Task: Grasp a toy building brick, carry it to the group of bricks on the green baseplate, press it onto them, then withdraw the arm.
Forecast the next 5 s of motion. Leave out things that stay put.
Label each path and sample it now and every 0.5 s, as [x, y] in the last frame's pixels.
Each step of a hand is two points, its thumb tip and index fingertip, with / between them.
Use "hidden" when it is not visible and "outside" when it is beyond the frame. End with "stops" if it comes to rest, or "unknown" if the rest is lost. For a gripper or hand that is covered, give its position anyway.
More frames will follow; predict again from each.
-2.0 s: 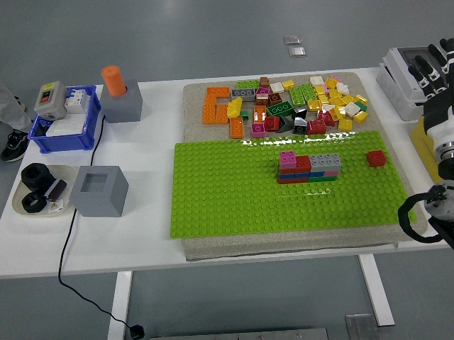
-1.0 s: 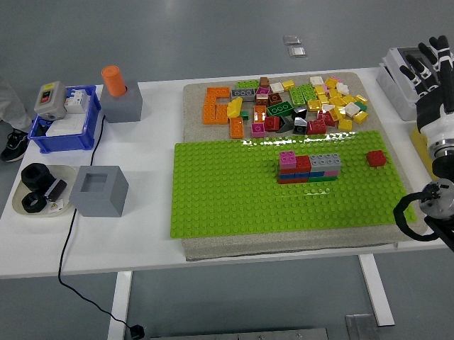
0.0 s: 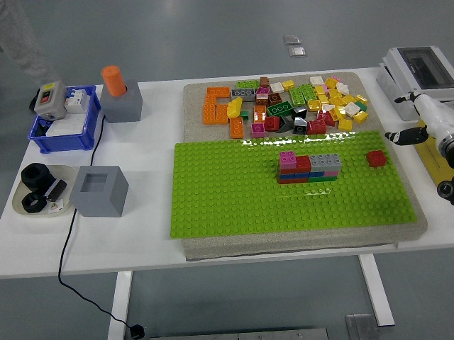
small red toy brick: [376, 159] [376, 159] [376, 159] [376, 159] [376, 160] [377, 161] [378, 159] [380, 158] [368, 144] [333, 140] [316, 149]
white and black robot hand: [387, 135]/[395, 101] [384, 159]/[376, 127] [381, 163]/[373, 133] [380, 166]/[372, 140] [379, 170]/[373, 148] [379, 172]/[373, 152] [379, 170]/[374, 150] [381, 169]/[376, 149] [369, 154]/[363, 136] [335, 151]/[328, 132] [318, 160]/[311, 140]

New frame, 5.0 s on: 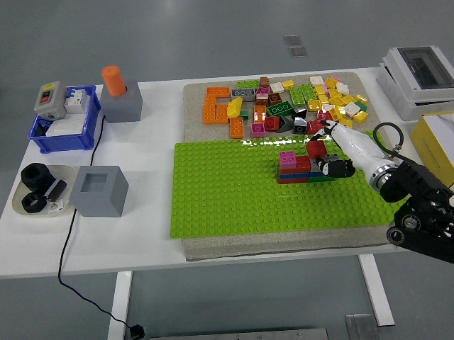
small red toy brick: [316, 149] [308, 155] [303, 157] [304, 158] [303, 159] stops
white and black robot hand: [318, 160]/[311, 140] [310, 165]/[302, 146] [306, 167]/[299, 147] [306, 168]/[299, 148] [305, 169]/[298, 150] [304, 169]/[297, 150] [303, 169]/[296, 150] [302, 169]/[295, 149] [300, 170]/[294, 149] [300, 170]/[294, 149] [300, 169]/[294, 144]

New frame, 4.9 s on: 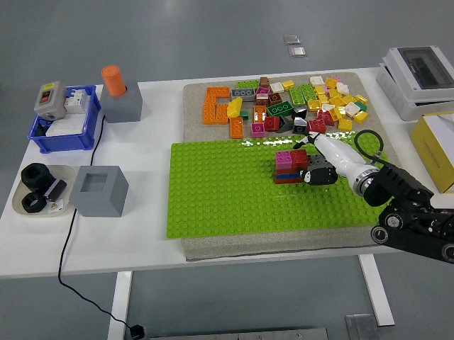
white and black robot hand: [300, 169]/[294, 148] [300, 169]/[294, 130] [310, 157]/[310, 115] [301, 161]/[302, 136] [296, 166]/[297, 152] [296, 169]/[297, 155] [296, 169]/[297, 156] [295, 169]/[296, 157] [296, 167]/[298, 156] [299, 156]/[302, 148] [329, 130]/[338, 114]

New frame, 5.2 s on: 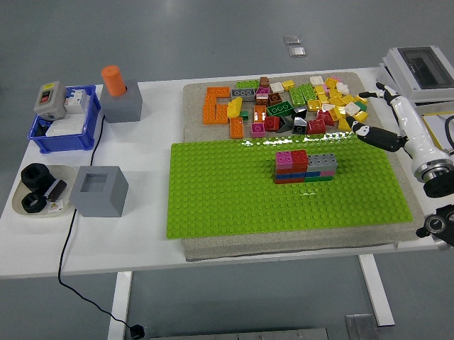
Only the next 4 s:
white and black robot hand: [348, 118]/[360, 95] [420, 87]/[446, 65] outside outside [439, 67]/[444, 55] [415, 63]/[423, 57] [409, 67]/[417, 64] [409, 66]/[427, 59] [453, 64]/[451, 57]

